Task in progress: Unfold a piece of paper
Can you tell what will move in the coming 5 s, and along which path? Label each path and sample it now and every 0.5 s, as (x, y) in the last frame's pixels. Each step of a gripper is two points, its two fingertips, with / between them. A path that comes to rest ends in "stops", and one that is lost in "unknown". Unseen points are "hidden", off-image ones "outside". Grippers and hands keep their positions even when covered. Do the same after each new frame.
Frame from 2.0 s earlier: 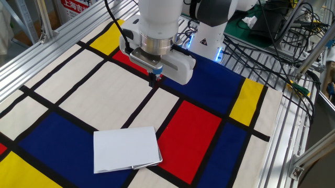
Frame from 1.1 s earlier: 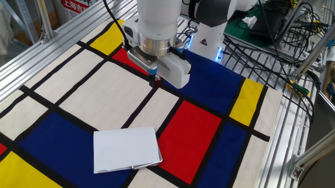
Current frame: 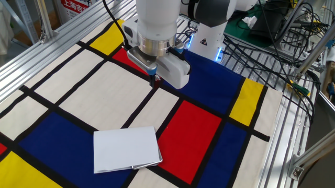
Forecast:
gripper: (153, 86)/(153, 86) (153, 86)/(153, 86) (151, 87)/(151, 87) (146, 87)/(146, 87) (146, 87)/(146, 87) (146, 87)/(146, 87) (145, 86)/(145, 86) (146, 86)/(146, 86) (143, 96)/(143, 96) (139, 113)/(139, 113) (137, 118)/(137, 118)

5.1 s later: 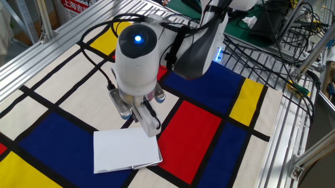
gripper: (137, 119)/(137, 119) (135, 122)/(135, 122) (133, 127)/(133, 127) (133, 127)/(133, 127) (134, 127)/(134, 127) (133, 130)/(133, 130) (131, 145)/(131, 145) (125, 156)/(125, 156) stops

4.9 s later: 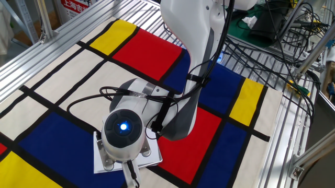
gripper: (124, 155)/(124, 155) (124, 155)/(124, 155) (120, 145)/(127, 170) (120, 147)/(126, 172) (120, 146)/(126, 171) (121, 144)/(126, 169) (122, 142)/(128, 166) (123, 140)/(129, 165) (122, 137)/(128, 162) (120, 134)/(126, 158) (118, 130)/(124, 154)

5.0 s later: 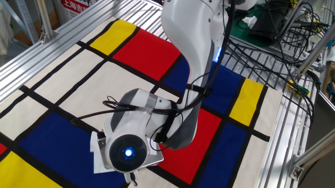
white sheet of paper: (125, 148) (125, 144) (125, 140) (124, 136) stops
gripper: (119, 132)/(125, 156) (114, 123)/(121, 147) (112, 117)/(121, 141) (110, 109)/(119, 132) (109, 101)/(120, 122) (107, 94)/(119, 114) (102, 92)/(117, 111) (99, 91)/(115, 109) (101, 95)/(119, 111) stops

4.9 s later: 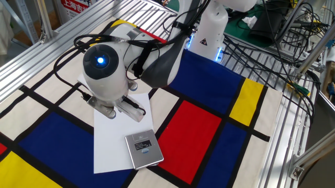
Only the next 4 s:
gripper: (101, 95)/(119, 111) (102, 95)/(120, 112) (118, 109)/(118, 109) (120, 108)/(120, 108) (137, 96)/(137, 96) (146, 93)/(146, 93) (149, 91)/(149, 91) (145, 87)/(145, 87) (153, 84)/(153, 84)

